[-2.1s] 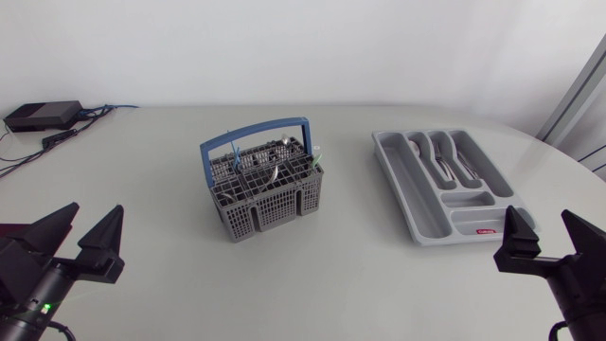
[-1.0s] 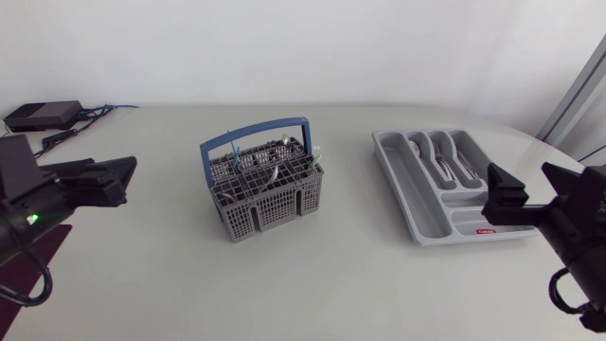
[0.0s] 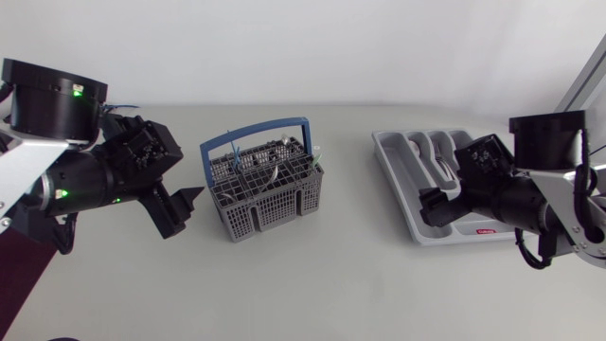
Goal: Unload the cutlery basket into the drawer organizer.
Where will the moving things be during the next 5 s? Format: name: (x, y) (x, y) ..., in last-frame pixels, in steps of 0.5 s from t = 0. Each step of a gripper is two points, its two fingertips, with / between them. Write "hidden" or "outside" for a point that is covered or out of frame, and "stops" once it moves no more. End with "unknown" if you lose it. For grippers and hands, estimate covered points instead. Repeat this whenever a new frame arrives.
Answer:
metal teaspoon: (233, 207) (233, 207) (233, 207) (233, 207) (233, 207) (232, 203) (230, 187) (226, 160) (269, 160) (312, 159) (324, 158)
robot's left gripper: (181, 156)/(206, 202) (216, 175)/(218, 225) (233, 190)/(228, 218) (233, 195)/(231, 204) (229, 201)/(227, 207) (227, 194)/(227, 197) (219, 173)/(219, 176) (211, 142)/(212, 146) (259, 126)/(261, 128) (291, 145)/(293, 146) (305, 142)/(307, 143)
robot's right gripper: (418, 195)/(458, 176) (382, 217)/(412, 183) (345, 228)/(368, 190) (342, 223)/(365, 184) (343, 225)/(367, 186) (343, 227)/(367, 188) (340, 231)/(362, 190) (338, 209)/(368, 164) (337, 176)/(377, 132) (329, 172)/(365, 133) (316, 175)/(344, 141)

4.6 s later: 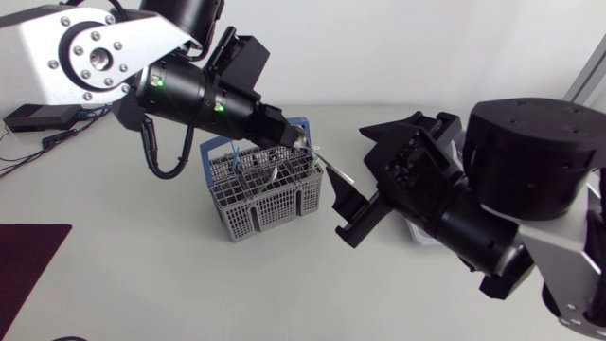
metal teaspoon: (321, 159) (325, 157) (328, 155) (331, 157) (332, 164) (334, 171) (343, 177) (383, 199) (435, 219) (459, 225) (468, 227)
robot's left gripper: (296, 146)/(298, 147) (306, 140)/(309, 141) (309, 142)/(311, 143) (308, 147)/(310, 148) (312, 159)/(314, 160) (312, 160)/(314, 161) (292, 127)/(321, 140) (258, 102)/(292, 121) (284, 129)/(316, 160) (295, 152)/(323, 181) (300, 146)/(329, 175)
robot's right gripper: (325, 171)/(361, 132) (315, 173)/(341, 143) (320, 167)/(338, 145) (320, 171)/(331, 156) (320, 168)/(330, 156) (324, 164)/(326, 162) (326, 176)/(327, 176) (378, 205)/(378, 205) (429, 227)/(429, 227) (474, 217)/(474, 217) (477, 227)/(477, 226)

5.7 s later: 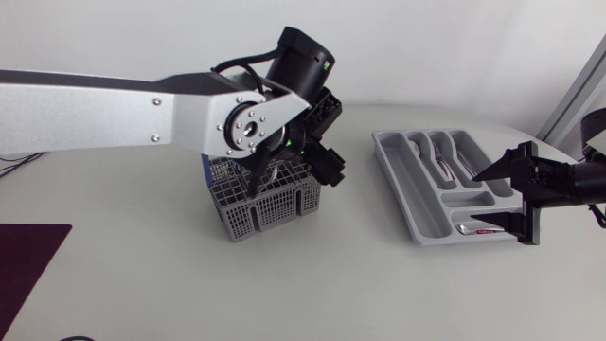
light green plastic spoon: hidden hidden hidden hidden hidden hidden hidden hidden (334, 118) (349, 132) (365, 147)
robot's left gripper: (301, 138)/(331, 169) (313, 145)/(341, 179) (314, 153)/(338, 178) (307, 157)/(324, 173) (312, 160)/(321, 170) (314, 159)/(315, 161) (318, 152)/(320, 153) (318, 122)/(320, 123) (326, 93)/(329, 94) (350, 121)/(352, 122) (352, 128)/(355, 129)
robot's right gripper: (469, 221)/(471, 182) (439, 211)/(453, 172) (430, 222)/(448, 184) (429, 228)/(447, 190) (429, 235)/(446, 196) (429, 237)/(447, 197) (428, 234)/(446, 192) (421, 225)/(445, 179) (391, 211)/(421, 165) (368, 178)/(400, 141) (356, 157)/(374, 137)

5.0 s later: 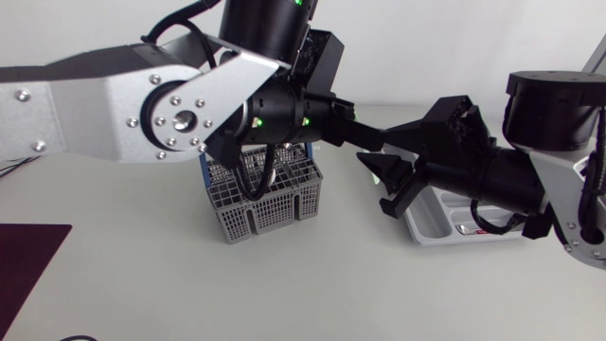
light green plastic spoon: (365, 147) (366, 150) (367, 152) (377, 173) (418, 203) (464, 208) (482, 222) (484, 228) stops
robot's left gripper: (352, 128)/(355, 129) (354, 131)/(356, 132) (352, 137)/(354, 138) (323, 116)/(355, 128) (267, 87)/(308, 98) (261, 127)/(298, 144) (265, 150)/(300, 168) (264, 153)/(299, 173) (265, 170)/(297, 192) (263, 164)/(288, 176) (266, 172)/(281, 179)
robot's right gripper: (356, 157)/(374, 137) (352, 154)/(361, 145) (354, 151)/(356, 149) (350, 168)/(352, 166) (411, 201)/(411, 199) (456, 209)/(456, 207) (476, 227)/(475, 225) (485, 235)/(482, 214) (470, 227)/(476, 184) (441, 245)/(452, 201) (436, 251)/(447, 206)

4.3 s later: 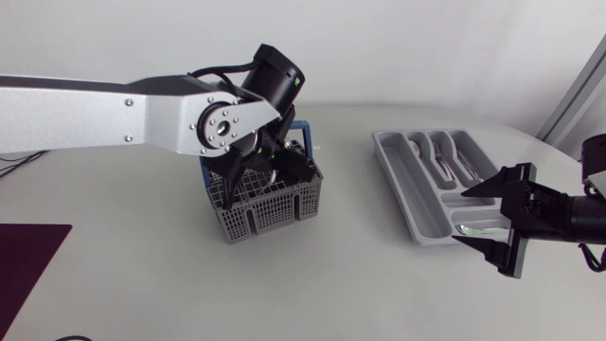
grey cutlery basket with blue handle: (263, 187) (263, 187) (261, 187) (257, 186) (252, 184) (249, 183) stops
silvery white spoon: (269, 184) (268, 184) (266, 185) (262, 182) (258, 178) (256, 177) (255, 178) (254, 180) hidden hidden hidden
robot's left gripper: (262, 160)/(292, 175) (262, 170)/(282, 180) (270, 174)/(276, 176) (275, 163)/(276, 164) (271, 153)/(273, 154) (266, 154)/(268, 155) (265, 152)/(267, 152) (263, 157)/(265, 158) (262, 159)/(264, 160) (268, 157)/(271, 157) (270, 160)/(272, 161)
robot's right gripper: (450, 240)/(460, 196) (436, 250)/(447, 206) (435, 253)/(446, 208) (432, 257)/(443, 211) (432, 256)/(444, 209) (385, 266)/(395, 214) (346, 253)/(358, 206) (313, 246)/(326, 201) (296, 253)/(308, 208) (291, 247)/(304, 205) (289, 242)/(302, 201)

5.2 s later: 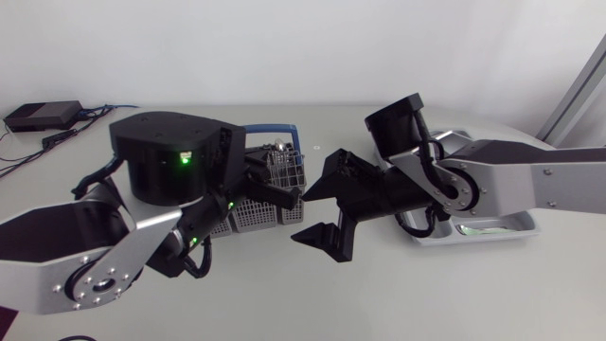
robot's left gripper: (267, 159)/(270, 160) (235, 149)/(259, 157) (231, 122)/(254, 153) (233, 143)/(242, 185) (217, 177)/(221, 221) (220, 198)/(222, 236) (226, 189)/(229, 198) (223, 181)/(225, 188) (211, 177)/(214, 185) (202, 178)/(205, 186) (201, 182)/(204, 190)
robot's right gripper: (290, 242)/(303, 200) (290, 242)/(303, 200) (291, 243)/(303, 201) (288, 242)/(302, 201) (261, 192)/(286, 167) (245, 197)/(271, 172) (240, 190)/(267, 166) (240, 186)/(268, 166) (241, 181)/(263, 168) (249, 178)/(253, 175) (252, 176)/(253, 176)

